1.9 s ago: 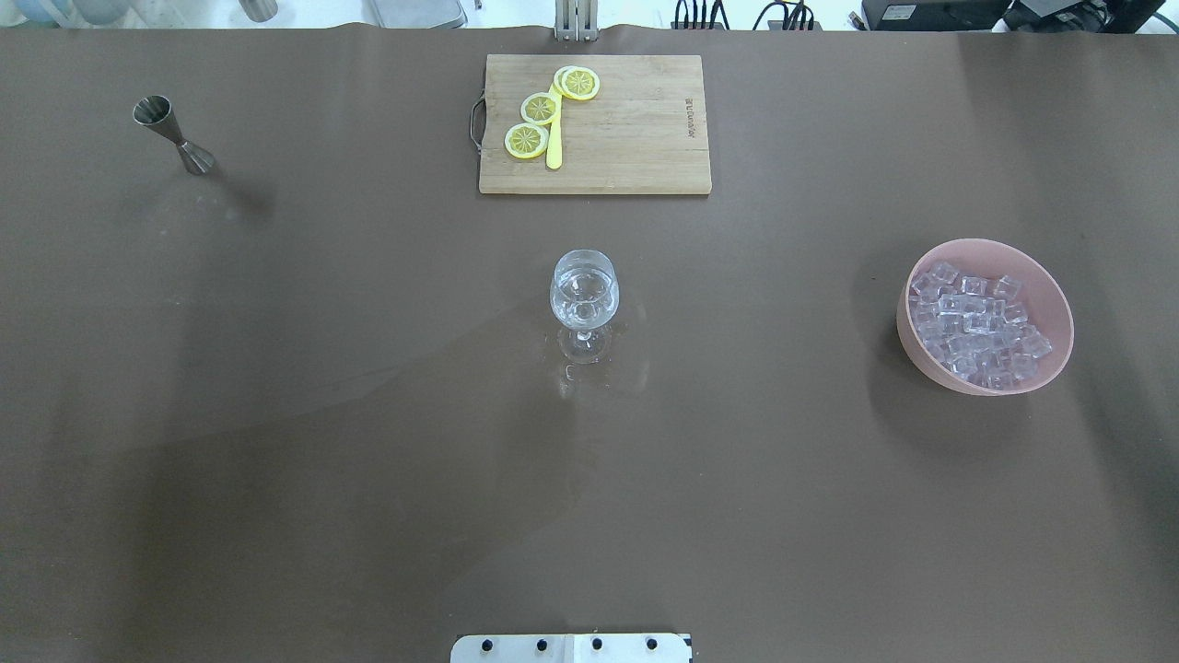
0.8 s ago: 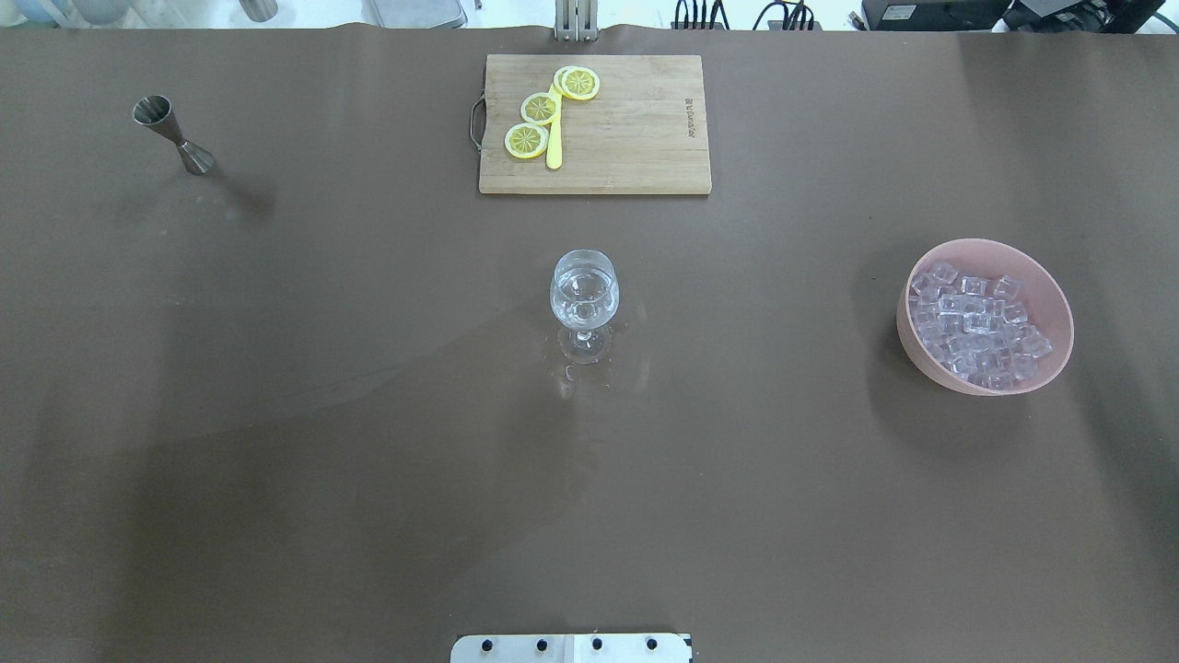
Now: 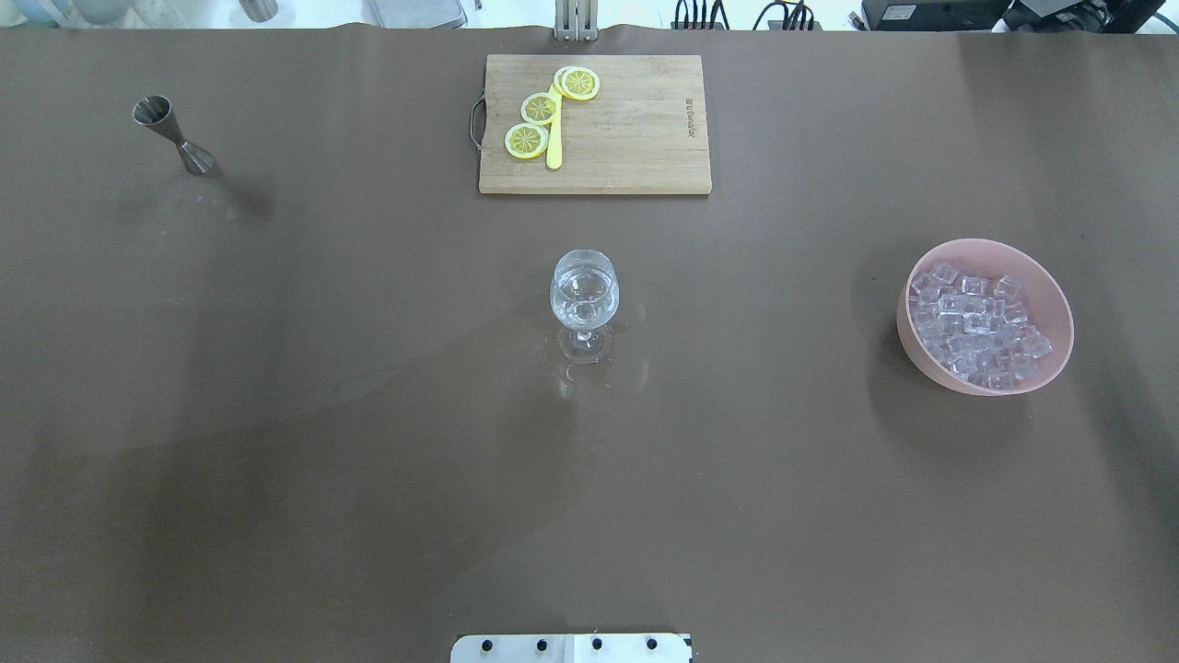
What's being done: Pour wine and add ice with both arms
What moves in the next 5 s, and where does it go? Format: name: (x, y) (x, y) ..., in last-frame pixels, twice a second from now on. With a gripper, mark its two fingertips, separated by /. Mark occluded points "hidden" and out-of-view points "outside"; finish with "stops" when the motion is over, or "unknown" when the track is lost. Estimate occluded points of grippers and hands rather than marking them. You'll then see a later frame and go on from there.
robot's left gripper: outside outside outside outside outside (19, 132)/(85, 147) (96, 140)/(160, 151) (106, 161)/(169, 170) (106, 143)/(168, 146) (112, 137)/(176, 141) (134, 142)/(198, 146)

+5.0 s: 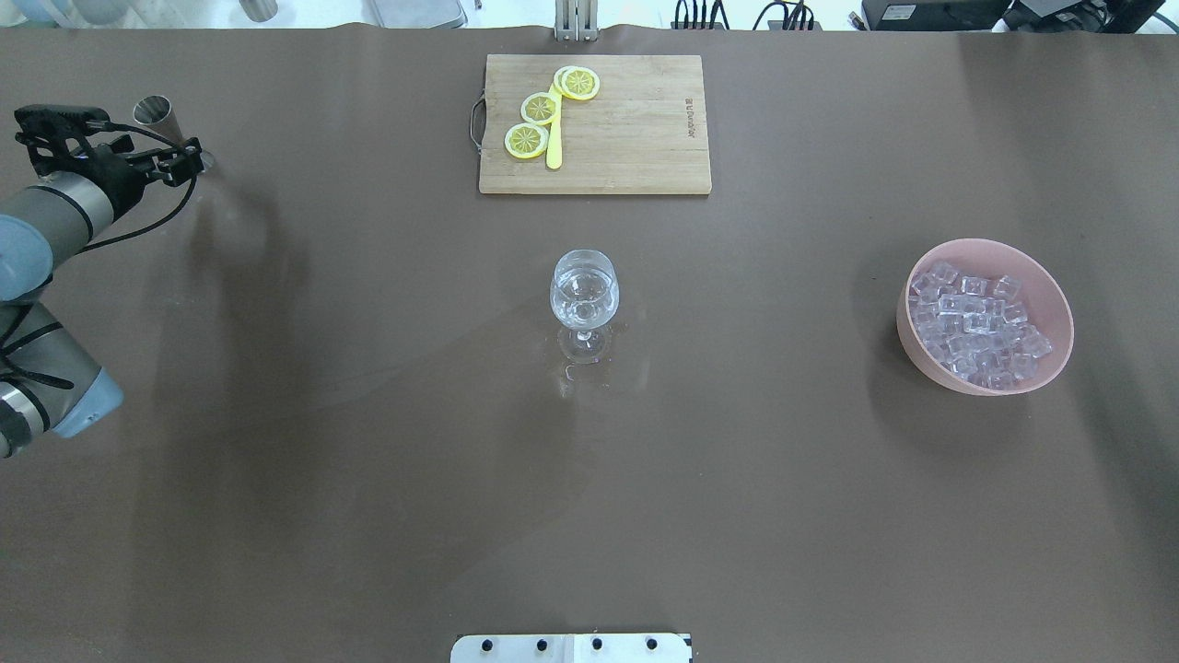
steel jigger: (171, 134) (171, 134) (171, 134) (171, 134) (171, 134) (171, 134) (172, 119) (191, 64) (216, 36) (247, 27) (275, 31)
robot's left gripper: (134, 142)/(197, 146) (140, 143)/(203, 146) (145, 143)/(208, 146) (150, 140)/(208, 143) (148, 131)/(195, 133) (159, 122)/(198, 123) (169, 118)/(190, 119) (190, 61)/(208, 62) (244, 27)/(259, 29) (270, 9)/(285, 14) (282, 1)/(297, 8)

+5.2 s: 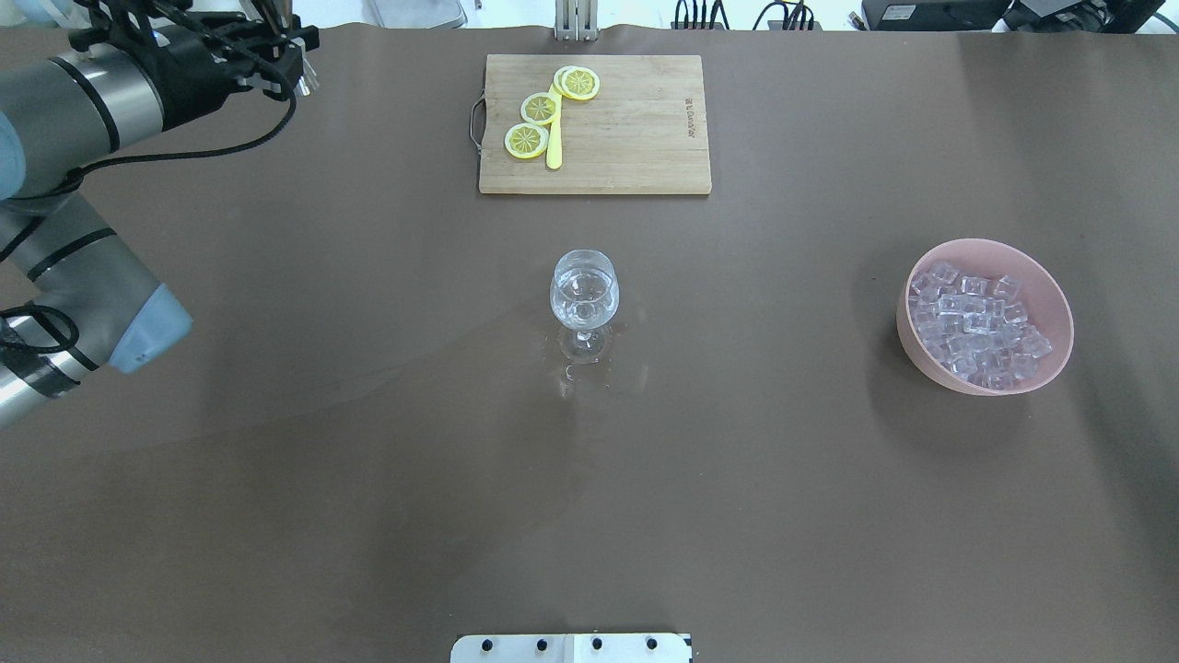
steel jigger: (287, 37) (344, 73) (442, 155) (516, 221) (526, 223) (537, 216) (542, 210) (542, 207) (542, 204) (539, 200) (536, 193)
robot's left gripper: (305, 26)/(320, 35) (361, 72)/(375, 85) (469, 168)/(482, 182) (519, 205)/(531, 221) (529, 199)/(539, 216) (534, 188)/(542, 206) (544, 182)/(549, 199) (541, 178)/(544, 195) (539, 171)/(540, 188) (536, 165)/(537, 182) (539, 163)/(537, 179)

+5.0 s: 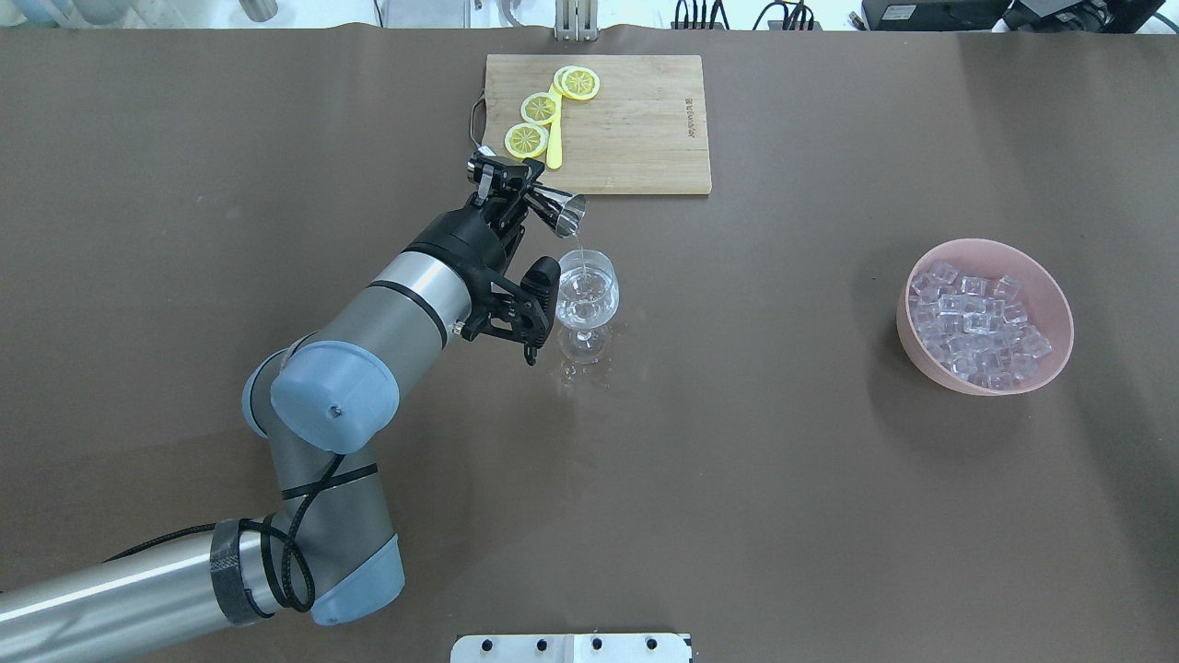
steel jigger: (536, 195) (529, 174) (523, 154) (491, 123) (384, 64) (297, 44) (225, 75) (178, 109) (176, 128) (182, 143) (184, 149)
robot's left gripper: (538, 163)/(537, 179) (537, 155)/(533, 171) (543, 141)/(542, 158) (476, 89)/(485, 107) (359, 46)/(373, 60) (297, 50)/(313, 58) (237, 81)/(253, 84) (183, 110)/(198, 111) (181, 138)/(195, 138) (176, 145)/(197, 145) (168, 143)/(213, 145)
robot's right gripper: outside outside outside outside outside (1113, 208)/outside (1047, 223)/(1115, 234) (1032, 228)/(1101, 239) stops

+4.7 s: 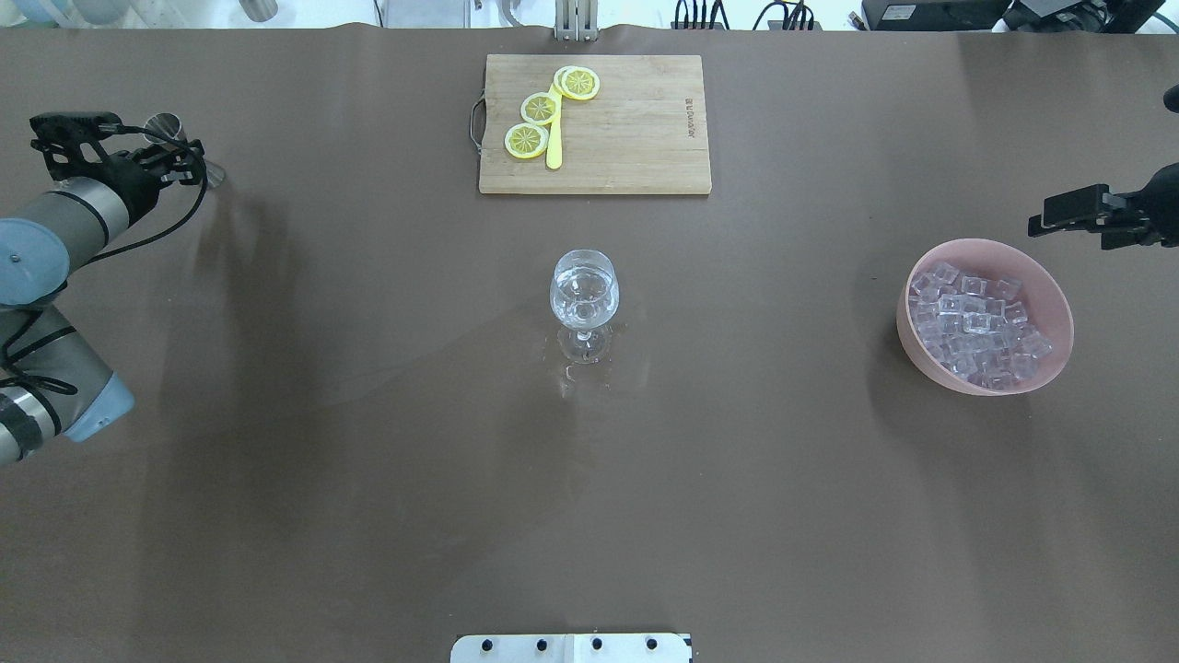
clear ice cube: (980, 324) (980, 324) (980, 324) (980, 324) (980, 324) (980, 324) (980, 324) (929, 294) (875, 263) (801, 244) (651, 277)
robot's left gripper: (170, 147)/(201, 147) (162, 141)/(223, 144) (114, 144)/(175, 147) (30, 96)/(95, 101) (22, 63)/(85, 63) (12, 59)/(76, 53) (6, 56)/(70, 49) (4, 54)/(68, 47) (4, 49)/(68, 43) outside/(34, 23) outside
robot's right gripper: (1032, 229)/(1100, 240) (1032, 228)/(1100, 239) (1033, 228)/(1101, 240) (1012, 262)/(1081, 272) (964, 305)/(1032, 315) (946, 322)/(1008, 332) (952, 325)/(1000, 332) (972, 327)/(991, 330) (928, 279)/(949, 282) (776, 244)/(799, 246) (636, 284)/(660, 283)

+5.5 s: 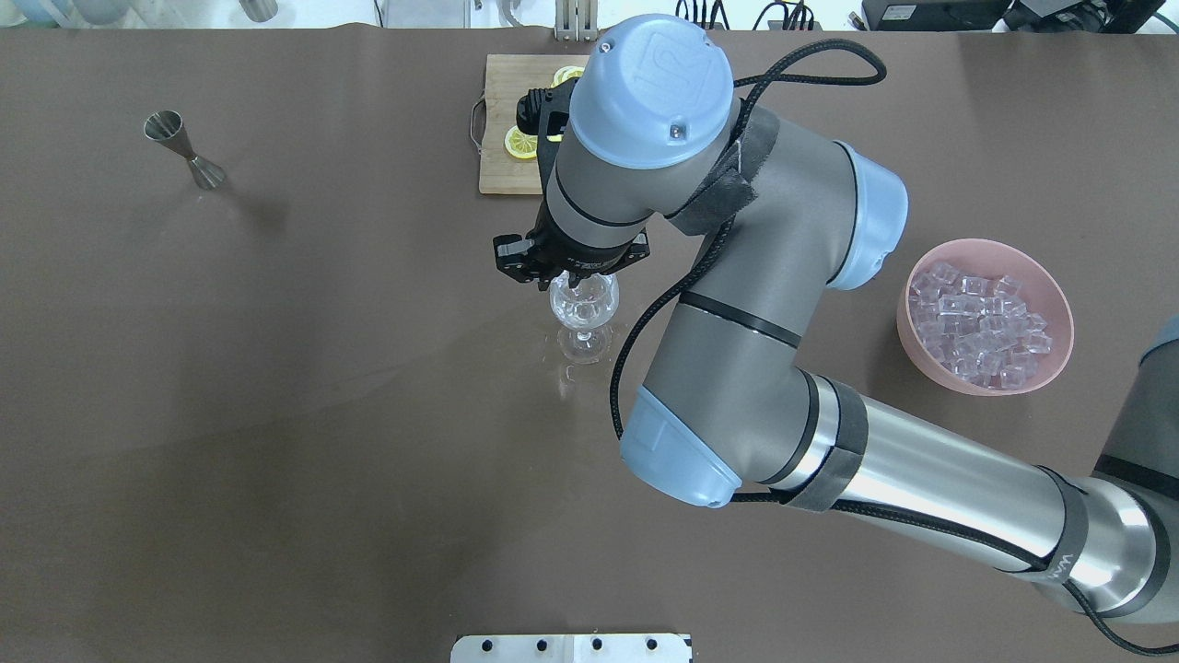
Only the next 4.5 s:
clear ice cube: (560, 280) (571, 284) (579, 291) stops
robot's right gripper: (546, 282)/(570, 280) (556, 284)/(579, 282) (546, 279)/(600, 274) (606, 237)/(691, 231) (738, 180)/(822, 168) (872, 140)/(955, 121) (1007, 140)/(1088, 111) (1151, 158)/outside outside outside

